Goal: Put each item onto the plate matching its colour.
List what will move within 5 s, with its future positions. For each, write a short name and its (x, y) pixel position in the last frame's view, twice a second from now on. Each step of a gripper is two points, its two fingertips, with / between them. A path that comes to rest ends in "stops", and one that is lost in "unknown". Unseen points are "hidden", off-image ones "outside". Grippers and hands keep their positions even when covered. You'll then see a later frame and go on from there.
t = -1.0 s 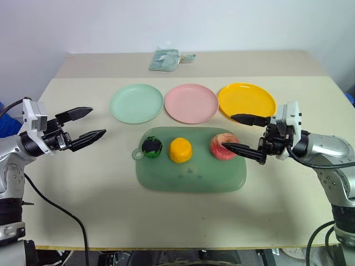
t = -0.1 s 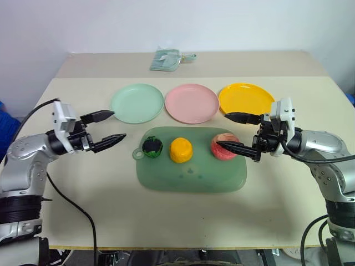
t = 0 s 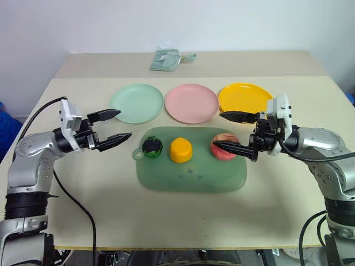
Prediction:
dark mangosteen with green leaves: (152, 147) (152, 147) (149, 137) (143, 120) (137, 102) (131, 95) (134, 98) (136, 101) (136, 101) (138, 101) (131, 102)
yellow pudding-shaped cake: (180, 150) (180, 150) (180, 150) (180, 150) (180, 150) (179, 150) (178, 149) (176, 149) (176, 149) (169, 112) (228, 100)
pinkish red apple: (225, 146) (225, 146) (225, 146) (225, 146) (225, 146) (223, 146) (222, 145) (220, 145) (220, 145) (221, 144) (216, 143)
left gripper: (121, 111)/(132, 134) (146, 122)/(155, 144) (150, 120)/(158, 138) (143, 108)/(154, 120) (136, 95)/(150, 102) (126, 97)/(139, 105) (125, 113)/(133, 130) (124, 130)/(128, 155) (128, 131)/(133, 157) (126, 120)/(134, 145) (145, 113)/(153, 137)
right gripper: (219, 114)/(212, 142) (218, 116)/(210, 144) (218, 105)/(207, 132) (218, 89)/(202, 114) (217, 73)/(197, 97) (199, 84)/(182, 108) (184, 102)/(171, 127) (169, 121)/(160, 146) (175, 138)/(169, 159) (169, 103)/(160, 122) (227, 91)/(215, 100)

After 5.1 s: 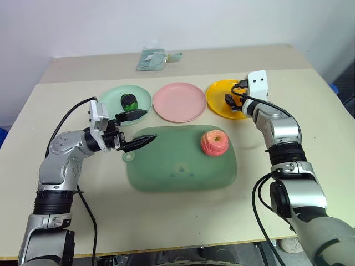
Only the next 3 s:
dark mangosteen with green leaves: (129, 103) (137, 102) (135, 102) stops
pinkish red apple: (215, 143) (220, 145) (219, 144) (215, 133) (199, 87) (193, 94) (189, 100)
left gripper: (148, 111)/(157, 135) (149, 115)/(154, 140) (150, 115)/(155, 141) (144, 110)/(152, 134) (123, 95)/(140, 113) (117, 96)/(128, 116) (113, 97)/(119, 119)
right gripper: (239, 89)/(226, 96) (230, 85)/(214, 102) (222, 127)/(212, 148) (217, 120)/(208, 139) (205, 78)/(194, 95) (214, 102)/(203, 123) (220, 121)/(210, 146)

